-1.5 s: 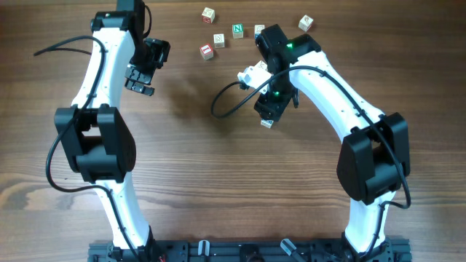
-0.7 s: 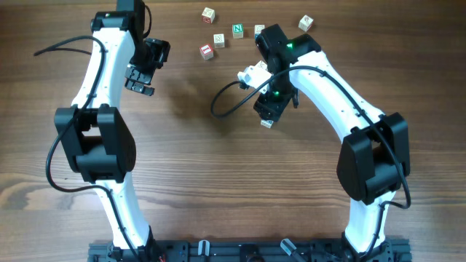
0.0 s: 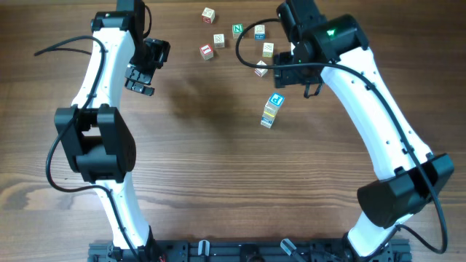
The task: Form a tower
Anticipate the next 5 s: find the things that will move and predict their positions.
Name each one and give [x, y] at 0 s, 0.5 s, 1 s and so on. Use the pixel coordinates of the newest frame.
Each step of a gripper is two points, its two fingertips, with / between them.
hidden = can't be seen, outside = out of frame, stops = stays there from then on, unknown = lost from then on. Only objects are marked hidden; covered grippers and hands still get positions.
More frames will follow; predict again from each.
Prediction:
robot's right gripper: [283, 77]/[314, 74] [305, 108]/[306, 108] [291, 111]/[291, 111] [285, 109]/[286, 109] [284, 107]/[284, 107] [284, 106]/[284, 107] [284, 106]/[284, 106] stops

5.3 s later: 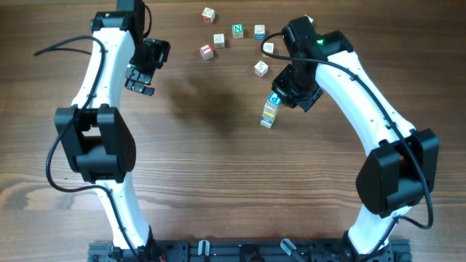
robot's right gripper: [285, 103]/[285, 103] [286, 104]/[286, 104] [287, 100]/[287, 100] [296, 107]/[296, 107] [256, 71]/[256, 71] [289, 72]/[290, 72] [291, 82]/[291, 82] [282, 95]/[282, 95] stops

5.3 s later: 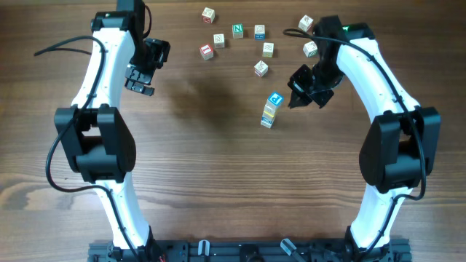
robot's right gripper: [291, 106]/[291, 106] [282, 116]/[283, 116] [280, 113]/[280, 113] [280, 112]/[280, 112] [291, 120]/[291, 120] [281, 79]/[308, 101] [265, 81]/[289, 97] [261, 101]/[279, 110] [265, 105]/[277, 110] [267, 107]/[276, 111] [267, 108]/[276, 112]

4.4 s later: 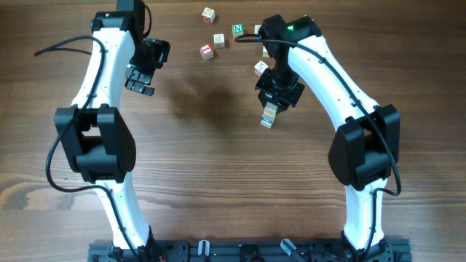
robot's right gripper: [267, 107]/[276, 111] [267, 108]/[276, 112] [264, 107]/[279, 113] [253, 90]/[283, 106] [360, 99]/[361, 100] [291, 131]/[291, 131] [279, 123]/[279, 124] [278, 120]/[278, 120] [277, 118]/[277, 118] [277, 120]/[277, 120] [278, 125]/[278, 125]

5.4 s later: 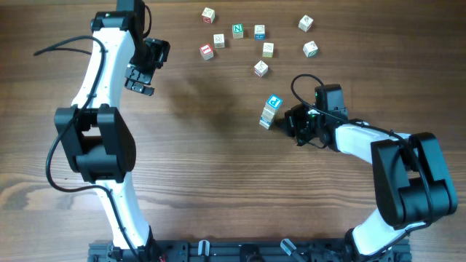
robot's left gripper: [152, 93]/[165, 62] [152, 93]/[165, 62] [152, 93]/[165, 62] [152, 93]/[165, 62] [152, 93]/[165, 62] [152, 93]/[165, 62] [152, 93]/[165, 62] [152, 93]/[165, 62] [151, 70]/[168, 39] [128, 49]/[148, 6] [113, 123]/[134, 100]
robot's right gripper: [277, 123]/[277, 123] [276, 120]/[276, 120] [275, 119]/[275, 120] [283, 122]/[283, 122] [311, 123]/[315, 125] [365, 138]/[410, 137] [336, 132]/[373, 132] stops

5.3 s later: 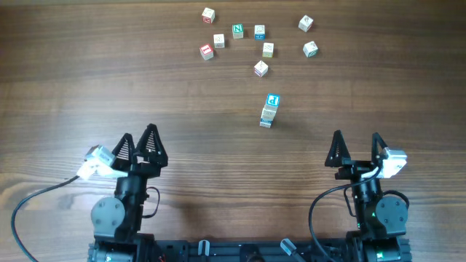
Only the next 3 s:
robot's left gripper: [129, 134]/[151, 124] [122, 140]/[152, 132] [123, 142]/[157, 135] stops
robot's right gripper: [337, 132]/[373, 133] [337, 132]/[373, 133] [337, 132]/[373, 133] [337, 132]/[373, 133] [329, 135]/[367, 132] stops

